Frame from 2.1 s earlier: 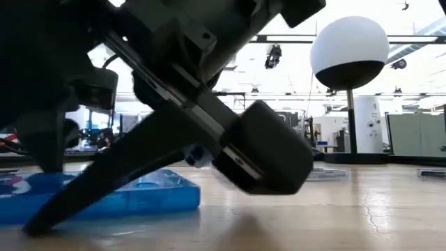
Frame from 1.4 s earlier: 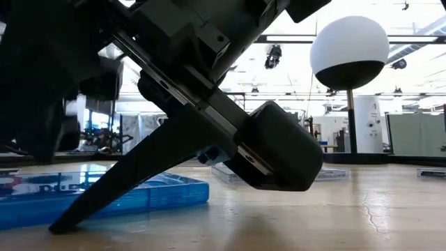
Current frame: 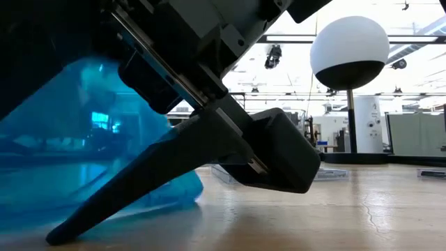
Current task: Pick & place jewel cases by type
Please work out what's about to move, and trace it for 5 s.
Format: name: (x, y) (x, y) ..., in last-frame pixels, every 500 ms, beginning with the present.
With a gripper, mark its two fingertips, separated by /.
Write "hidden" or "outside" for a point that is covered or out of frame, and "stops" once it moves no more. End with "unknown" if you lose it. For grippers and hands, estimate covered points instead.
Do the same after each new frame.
translucent blue disc case: (73, 150) (80, 174) (130, 139) (212, 90) (249, 121) (257, 140) (260, 149) stops
clear plastic bin: (178, 139) (178, 139) (178, 139) (178, 139) (178, 139) (173, 139) (168, 139) stops
left gripper: (35, 119)/(45, 146) (31, 122)/(52, 136) (113, 101)/(109, 113) (189, 69)/(185, 79) (230, 100)/(224, 103) (215, 90)/(207, 95) (187, 67)/(179, 77) (161, 63)/(153, 81) (166, 105)/(152, 123) (186, 130)/(171, 146) (205, 144)/(188, 161)
right gripper: (0, 136)/(48, 241) (0, 132)/(54, 238) (240, 99)/(296, 137) outside outside outside (348, 47)/(375, 61) (332, 102)/(355, 118) (300, 125)/(333, 150) (300, 142)/(340, 171) (293, 144)/(332, 172)

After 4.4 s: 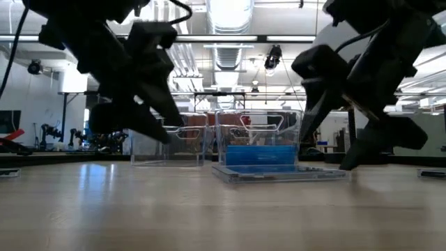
clear jewel case: (279, 173) (274, 173) (269, 174) (273, 161) (281, 147) (298, 140) (290, 139) (281, 137) (280, 141) (276, 124) (252, 87)
left gripper: (183, 127)/(168, 143) (201, 141)/(184, 158) (220, 156)/(201, 173) (238, 134)/(214, 150) (254, 104)/(228, 121) (265, 83)/(243, 105) (264, 90)/(246, 114) (263, 96)/(249, 122) (250, 113)/(241, 125) (247, 100)/(239, 109) (228, 66)/(222, 73)
right gripper: (301, 142)/(341, 170) (294, 144)/(334, 172) (287, 145)/(326, 174) (300, 145)/(338, 179) (315, 145)/(353, 183) (322, 148)/(360, 184) (312, 139)/(346, 177) (302, 130)/(333, 170) (325, 135)/(355, 176) (349, 140)/(378, 183) outside

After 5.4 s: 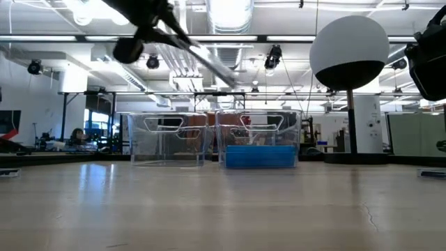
clear jewel case: (207, 63) (164, 88) (174, 112) (173, 134) (169, 153) (168, 162) stops
clear jewel case with dark spine: (3, 173) (3, 173) (3, 173) (3, 173) (3, 173) (3, 173) (3, 173) (12, 174) (28, 175) (44, 176) (147, 181)
left gripper: (192, 44)/(187, 50) (152, 70)/(146, 74) (161, 95)/(154, 99) (161, 108)/(151, 113) (127, 71)/(118, 79) (42, 62)/(40, 74) outside outside outside (36, 123)/(25, 123) (58, 128)/(48, 128)
right gripper: outside outside outside outside (427, 131)/(445, 181) (353, 114)/(372, 158) (303, 103)/(324, 143) (303, 104)/(326, 145) (304, 106)/(328, 146) (306, 108)/(330, 148) (307, 118)/(337, 153)

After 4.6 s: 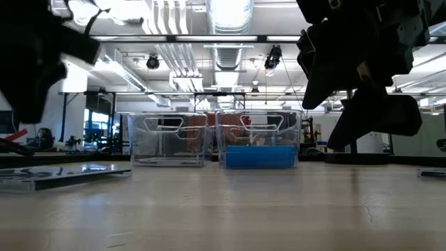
clear jewel case with dark spine: (47, 176) (172, 182) (296, 188) (357, 195) (327, 195) (297, 194) (266, 192) (233, 195) (195, 149) (199, 153) (200, 143)
left gripper: (36, 123)/(25, 123) (63, 130)/(54, 129) (90, 137)/(83, 135) (99, 139)/(92, 138) (117, 153)/(110, 151) (133, 173)/(126, 170) (149, 192)/(141, 188) (124, 196)/(115, 190) (93, 194)/(102, 185) (95, 201)/(103, 190) (104, 198)/(112, 188)
right gripper: (306, 109)/(330, 148) (308, 120)/(339, 154) (310, 132)/(347, 161) (308, 131)/(344, 155) (299, 126)/(339, 160) (309, 135)/(356, 178) (320, 144)/(373, 195) (291, 142)/(346, 195) (262, 32)/(307, 99) (262, 66)/(284, 106) (244, 69)/(265, 107)

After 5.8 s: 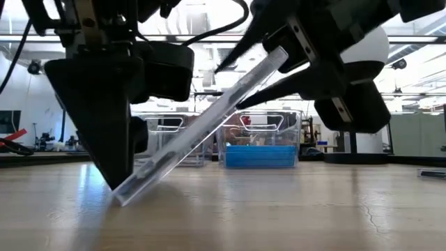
clear jewel case with dark spine: (201, 126) (203, 125) (204, 70) (191, 93) (178, 116) (168, 136) (170, 144) (172, 151) (174, 158) stops
left gripper: (120, 193)/(125, 185) (124, 188)/(120, 183) (107, 67)/(103, 86) (108, 43)/(104, 56) (108, 19)/(104, 25) (106, 0)/(103, 0) (102, 5)/(100, 6) (101, 12)/(99, 14) (101, 17)/(100, 20) (102, 12)/(100, 13) (106, 15)/(105, 17)
right gripper: (215, 73)/(236, 107) (224, 93)/(236, 106) (223, 49)/(224, 62) (205, 71)/(211, 80) (186, 94)/(198, 99) (168, 114)/(185, 121) (237, 101)/(252, 112) (338, 80)/(346, 89) (445, 91)/(445, 98) (445, 153)/(445, 157) (445, 171)/(445, 169)

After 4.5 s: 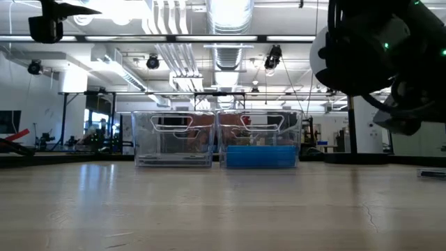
clear jewel case with dark spine: (438, 174) (431, 176) (403, 177) (399, 178) (355, 187) (332, 191) (329, 192) (329, 192) (329, 192) (243, 180) (245, 178)
left gripper: (102, 12)/(100, 13) (106, 15)/(105, 17) (106, 15)/(105, 17) (106, 15)/(105, 17) (107, 15)/(105, 17) (111, 19)/(109, 21) (109, 16)/(109, 41) (132, 67)/(127, 76) (153, 131)/(146, 136) (174, 143)/(164, 152) (177, 162)/(161, 175)
right gripper: (445, 153)/(445, 157) (445, 171)/(445, 169) (368, 152)/(370, 150) (420, 167)/(424, 165) (360, 166)/(365, 165) (336, 137)/(339, 135) (425, 135)/(432, 136) (436, 149)/(443, 163) (387, 181)/(425, 196) (275, 154)/(313, 175) (258, 151)/(301, 174)

